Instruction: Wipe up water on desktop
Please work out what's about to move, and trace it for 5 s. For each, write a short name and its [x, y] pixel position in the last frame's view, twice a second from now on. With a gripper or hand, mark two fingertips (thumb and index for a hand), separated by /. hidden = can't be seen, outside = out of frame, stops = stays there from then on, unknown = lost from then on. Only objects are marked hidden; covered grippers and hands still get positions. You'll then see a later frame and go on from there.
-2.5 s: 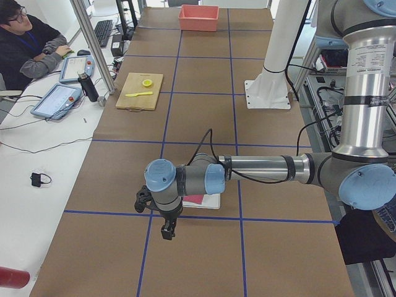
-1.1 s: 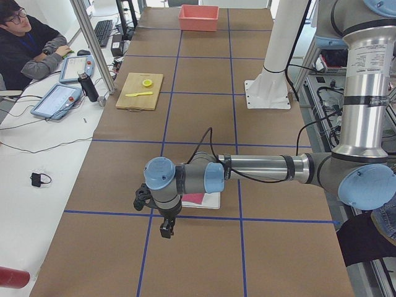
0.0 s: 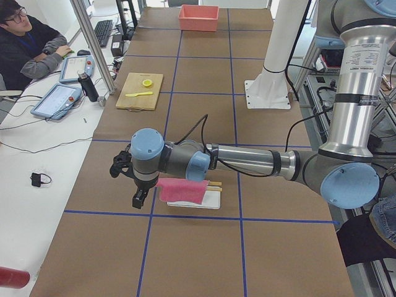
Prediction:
pink cloth: [183, 191] [183, 191] [183, 191] [183, 191] [183, 191] [183, 191] [182, 190] [181, 190] [181, 190] [176, 185] [161, 169]
human hand on the left: [67, 47]/[73, 51] [67, 47]/[73, 51] [67, 46]/[73, 51] [67, 46]/[73, 51] [67, 46]/[73, 51] [67, 46]/[73, 51] [67, 46]/[73, 51] [67, 46]/[73, 51] [67, 46]/[73, 51] [63, 44]/[68, 48] [46, 37]/[50, 37]
robot's left gripper: [140, 204]/[150, 183] [134, 200]/[145, 180] [140, 195]/[148, 175] [143, 189]/[149, 172] [148, 189]/[153, 176] [153, 190]/[157, 179] [156, 188]/[159, 179] [158, 185]/[159, 182] [158, 183]/[159, 183] [153, 177]/[154, 177] [143, 164]/[143, 163]

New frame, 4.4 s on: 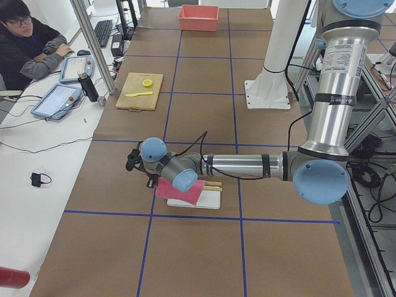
pink cloth: [180, 189] [165, 173] [150, 157] [134, 141] [145, 119] [152, 106] [156, 95] [158, 82] [164, 74] [174, 69] [183, 65]
human hand on the left: [67, 46]/[73, 51] [50, 39]/[55, 40] [33, 33]/[36, 29] [17, 26]/[18, 19] [17, 27]/[19, 19] [16, 27]/[17, 19] [15, 27]/[15, 20] [13, 24]/[15, 18] [10, 24]/[13, 18] [8, 27]/[10, 20] [5, 29]/[7, 23]
human hand on the right: [39, 56]/[34, 59] [41, 56]/[38, 60] [43, 56]/[41, 60] [45, 56]/[45, 61] stops
robot's left gripper: [155, 179]/[155, 179] [146, 168]/[147, 168] [133, 147]/[133, 147] [126, 120]/[126, 120] [139, 98]/[139, 98] [146, 86]/[146, 85] [148, 76]/[148, 75] [149, 65]/[149, 64] [156, 55]/[156, 54] [168, 49]/[168, 49] [176, 47]/[175, 47]
robot's right gripper: [199, 2]/outside [198, 1]/outside [198, 2]/outside [194, 1]/outside [188, 9]/[185, 6] [183, 23]/[179, 19] [180, 46]/[176, 43] [185, 63]/[181, 58] [189, 69]/[185, 63] stops

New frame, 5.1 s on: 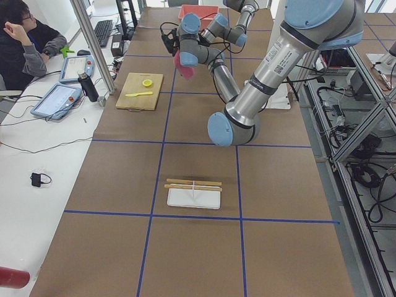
pink cloth: [184, 64] [188, 64] [190, 64] [192, 65] [192, 65] [192, 65] [191, 64] [190, 64] [188, 60] [187, 56] [188, 52]
human hand on the left: [5, 30]/[6, 23] [7, 27]/[8, 19] [12, 24]/[16, 15] [18, 23]/[22, 13] [24, 22]/[24, 14] [27, 23]/[27, 16] [28, 23]/[29, 18] [29, 23]/[32, 21] stops
robot's left gripper: [176, 47]/[176, 47] [181, 46]/[181, 45] [186, 46]/[185, 45] [186, 46]/[185, 46] [185, 47]/[185, 47] [185, 49]/[185, 47] [179, 60]/[175, 46] [166, 73]/[162, 56] [154, 91]/[152, 72] [143, 116]/[147, 98] [134, 148]/[143, 130]
robot's right gripper: [189, 69]/[185, 65] [189, 69]/[185, 65] [188, 69]/[185, 65] [186, 68]/[186, 67] [186, 67]/[186, 67] [186, 67]/[186, 67] [186, 67]/[186, 67] [185, 66]/[185, 66] [183, 61]/[183, 60] [184, 54]/[184, 54] [184, 49]/[184, 49]

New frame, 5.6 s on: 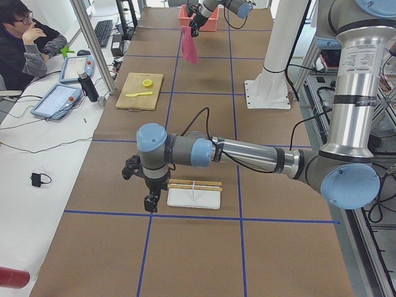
pink cloth: [189, 46] [188, 42] [188, 38] [188, 35] [186, 36] [183, 36] [184, 39] [188, 43] [191, 48] [193, 46] [191, 39]
robot's left gripper: [154, 210]/[164, 190] [171, 235]/[178, 213] [172, 236]/[179, 214] [171, 236]/[178, 213] stops
robot's right gripper: [187, 41]/[187, 41] [193, 37]/[193, 37] [195, 33]/[194, 33] [188, 25]/[188, 24] [185, 22]/[185, 22] [181, 24]/[181, 24] [180, 39]/[180, 39] [186, 51]/[186, 51] [193, 49]/[193, 49] [194, 38]/[194, 38] [191, 28]/[191, 28]

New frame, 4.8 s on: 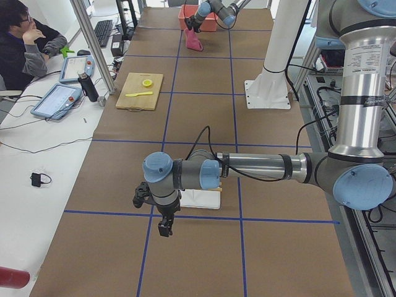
pink cloth: [193, 41] [189, 36] [189, 41] [189, 48] [189, 50] [187, 33] [188, 21] [191, 9] [194, 2] [196, 5] [195, 10]
robot's left gripper: [170, 233]/[177, 211] [170, 234]/[178, 212] [170, 234]/[178, 212] [170, 235]/[178, 212] [170, 235]/[178, 212] [171, 235]/[179, 213] [179, 227]/[183, 204] [182, 223]/[184, 200] stops
robot's right gripper: [193, 32]/[193, 32] [185, 28]/[185, 28] [181, 40]/[181, 40] [185, 52]/[185, 52] [191, 45]/[191, 44] [189, 28]/[189, 27] [187, 5]/[187, 5] outside outside outside [194, 0]/outside

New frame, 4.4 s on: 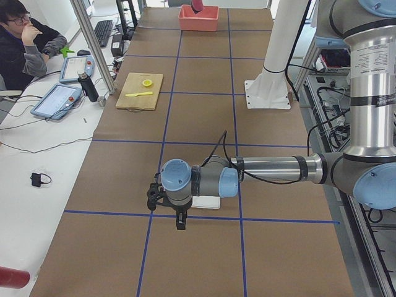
pink cloth: [197, 4] [195, 9] [194, 14] [192, 18] stops
robot's right gripper: outside outside [194, 1]/outside [198, 2]/outside stops

